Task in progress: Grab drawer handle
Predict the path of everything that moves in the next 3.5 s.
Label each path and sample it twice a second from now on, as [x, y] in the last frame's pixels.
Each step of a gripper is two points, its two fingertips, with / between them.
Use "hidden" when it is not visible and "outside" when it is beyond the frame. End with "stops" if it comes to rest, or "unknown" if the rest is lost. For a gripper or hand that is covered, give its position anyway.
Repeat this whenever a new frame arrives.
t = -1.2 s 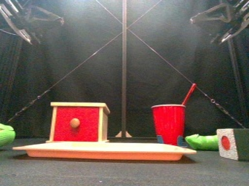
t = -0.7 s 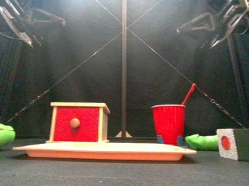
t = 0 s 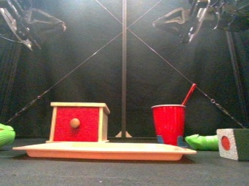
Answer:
left gripper: [64, 24]/[65, 29] [70, 45]/[71, 70] [74, 67]/[65, 91] [78, 90]/[60, 111] [82, 101]/[61, 120] [84, 105]/[64, 124] [86, 112]/[64, 130] [85, 117]/[68, 131]
right gripper: [153, 24]/[154, 26] [128, 43]/[129, 45] [113, 68]/[115, 70] [101, 92]/[103, 93] [95, 101]/[97, 102] stops

